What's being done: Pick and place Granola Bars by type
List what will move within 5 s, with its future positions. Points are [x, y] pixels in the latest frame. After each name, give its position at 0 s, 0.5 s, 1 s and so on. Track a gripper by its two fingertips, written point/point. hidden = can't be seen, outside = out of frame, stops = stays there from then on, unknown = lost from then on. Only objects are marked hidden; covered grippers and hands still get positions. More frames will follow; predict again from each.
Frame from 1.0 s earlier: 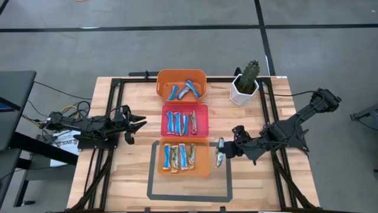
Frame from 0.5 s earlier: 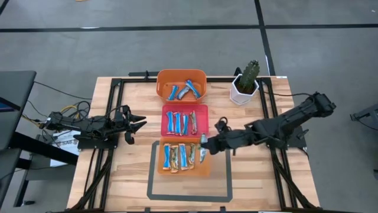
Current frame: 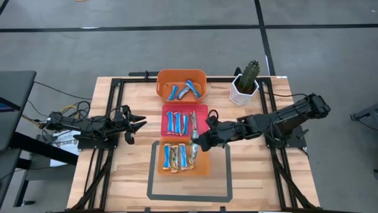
blue and silver granola bar: [194, 144] [197, 151] [200, 156] [201, 158] stops
robot's right gripper: [194, 141]/[194, 141] [197, 148]/[197, 148] [199, 154]/[199, 154] [200, 156]/[201, 156] [200, 156]/[202, 155] [195, 152]/[197, 150] [220, 138]/[221, 136] [235, 129]/[236, 126] [240, 131]/[240, 128] [242, 144]/[241, 141] [244, 147]/[242, 144]

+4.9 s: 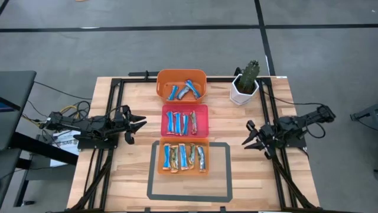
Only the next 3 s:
robot's right gripper: [244, 148]/[242, 145] [240, 141]/[238, 139] stops

